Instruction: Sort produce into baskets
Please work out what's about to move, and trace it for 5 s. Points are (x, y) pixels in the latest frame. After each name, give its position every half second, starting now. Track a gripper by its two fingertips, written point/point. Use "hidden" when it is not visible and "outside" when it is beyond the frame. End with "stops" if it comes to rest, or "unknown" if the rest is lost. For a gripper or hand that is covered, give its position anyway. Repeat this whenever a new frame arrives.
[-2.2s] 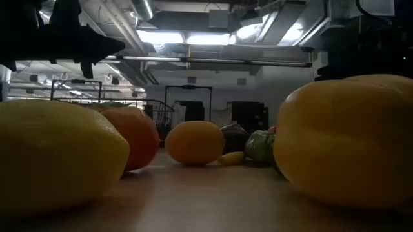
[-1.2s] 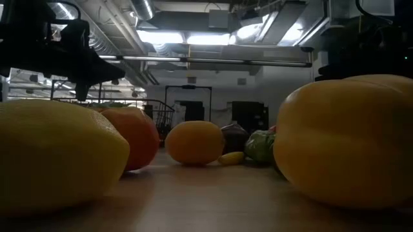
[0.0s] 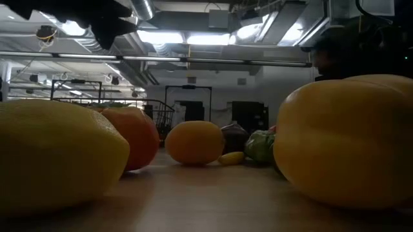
long dark eggplant: hidden hidden hidden hidden hidden hidden hidden (152, 119) (187, 86) (189, 75) (171, 88)
robot's left gripper: (138, 29)/(132, 16) (108, 63)/(95, 53) (91, 107)/(71, 104) (84, 132)/(60, 133) (81, 145)/(56, 147) (88, 145)/(65, 147) (102, 142)/(93, 141) (139, 127)/(139, 122) (190, 83)/(197, 75) (185, 77)/(192, 72) (155, 96)/(164, 92)

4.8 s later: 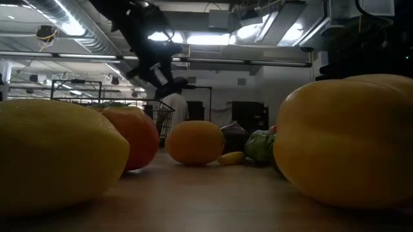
robot's left gripper: (164, 90)/(173, 86) (141, 104)/(150, 102) (128, 120)/(138, 119) (122, 125)/(132, 125) (121, 126)/(135, 125) (140, 112)/(152, 110) (158, 93)/(168, 90) (176, 83)/(185, 78) (189, 70)/(195, 62) (191, 56)/(195, 41) (121, 53)/(126, 24)

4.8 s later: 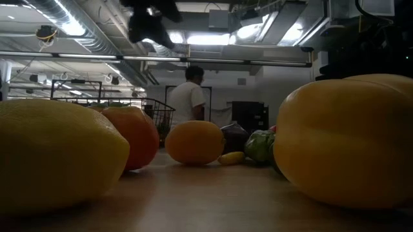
carrot: hidden hidden hidden hidden hidden hidden (35, 108) (78, 94) (120, 78) (127, 85) (127, 98)
robot's left gripper: (172, 47)/(177, 23) outside outside outside outside outside (63, 134)/(65, 130) (123, 104)/(127, 98) (138, 75)/(142, 69) (138, 76)/(143, 73) (133, 102)/(138, 101)

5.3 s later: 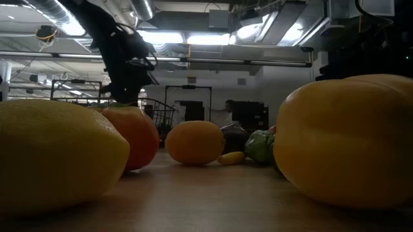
robot's right gripper: (322, 73)/(318, 81) (322, 72)/(318, 81) (322, 72)/(318, 81) (322, 72)/(318, 81) (322, 72)/(318, 81) (322, 68)/(317, 86) (323, 64)/(316, 88) (337, 22)/(318, 51) (329, 19)/(309, 45) (318, 8)/(295, 36) (288, 18)/(271, 44)

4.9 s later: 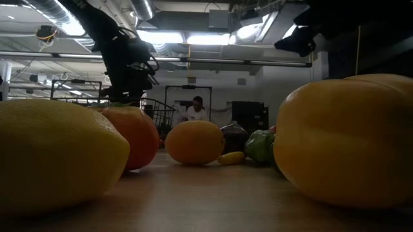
orange: (195, 142) (195, 142) (195, 142) (195, 142) (195, 142) (195, 142) (192, 142) (190, 128) (213, 64) (257, 66) (303, 88)
plump purple eggplant: (231, 140) (231, 140) (231, 140) (231, 140) (231, 140) (231, 140) hidden (219, 141) (214, 142) stops
robot's left gripper: (129, 117)/(138, 117) (129, 117)/(138, 117) (129, 117)/(138, 117) (129, 117)/(138, 117) (129, 117)/(139, 117) (129, 117)/(139, 117) (130, 117)/(139, 117) (130, 117)/(139, 117) (139, 109)/(148, 107) (165, 80)/(172, 73) (197, 48)/(201, 35)
robot's right gripper: (295, 17)/(276, 43) (263, 35)/(251, 58) (240, 45)/(231, 67) (205, 63)/(208, 85) (199, 98)/(204, 112) (192, 120)/(198, 131) (194, 150)/(200, 155) (194, 140)/(198, 146) (213, 54)/(214, 71) (260, 50)/(263, 60) (306, 90)/(311, 88)

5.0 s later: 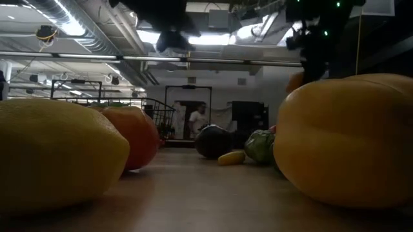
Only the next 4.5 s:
robot's left gripper: (197, 48)/(201, 35) (212, 25)/(215, 7) (210, 33)/(213, 15) (208, 42)/(211, 25) (208, 42)/(211, 25) (213, 33)/(216, 15) (229, 33)/(233, 16) (226, 51)/(232, 38) (222, 70)/(235, 51) (225, 100)/(236, 92)
robot's right gripper: (306, 90)/(311, 88) (329, 112)/(334, 108) (334, 131)/(341, 127) (331, 140)/(339, 136) (330, 140)/(339, 136) (334, 137)/(342, 132) (313, 108)/(323, 106) (307, 103)/(316, 105) stops

